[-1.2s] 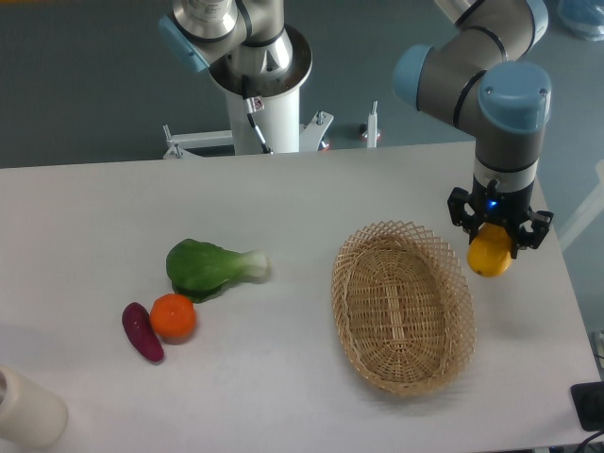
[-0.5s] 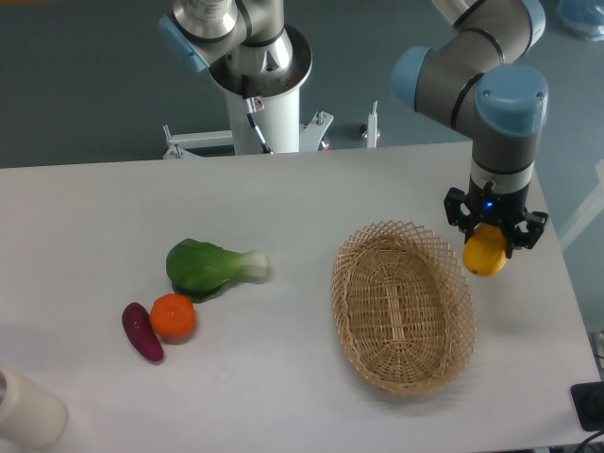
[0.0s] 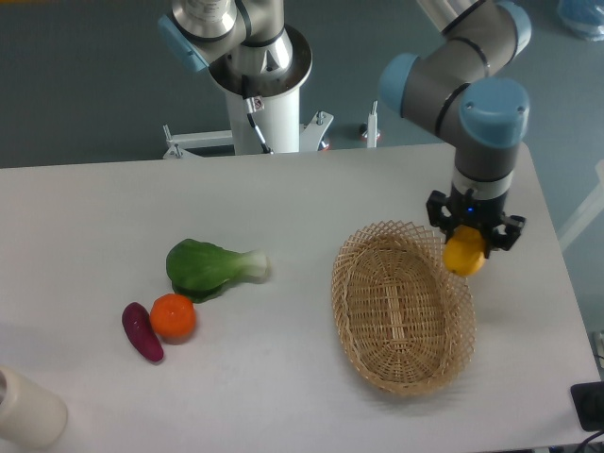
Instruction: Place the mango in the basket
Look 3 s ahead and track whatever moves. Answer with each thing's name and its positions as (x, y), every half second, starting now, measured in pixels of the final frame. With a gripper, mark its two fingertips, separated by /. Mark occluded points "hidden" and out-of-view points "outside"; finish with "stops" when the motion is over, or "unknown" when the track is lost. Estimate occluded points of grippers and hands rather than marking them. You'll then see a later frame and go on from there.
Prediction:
yellow mango: (465, 250) (424, 266) (393, 280) (396, 286) (398, 291) stops
gripper: (483, 253)/(458, 245) (422, 268)/(399, 259) (409, 280)/(380, 269) (421, 284)/(371, 270) (457, 271)/(403, 261) (512, 248)/(454, 239) (537, 231)/(482, 215)

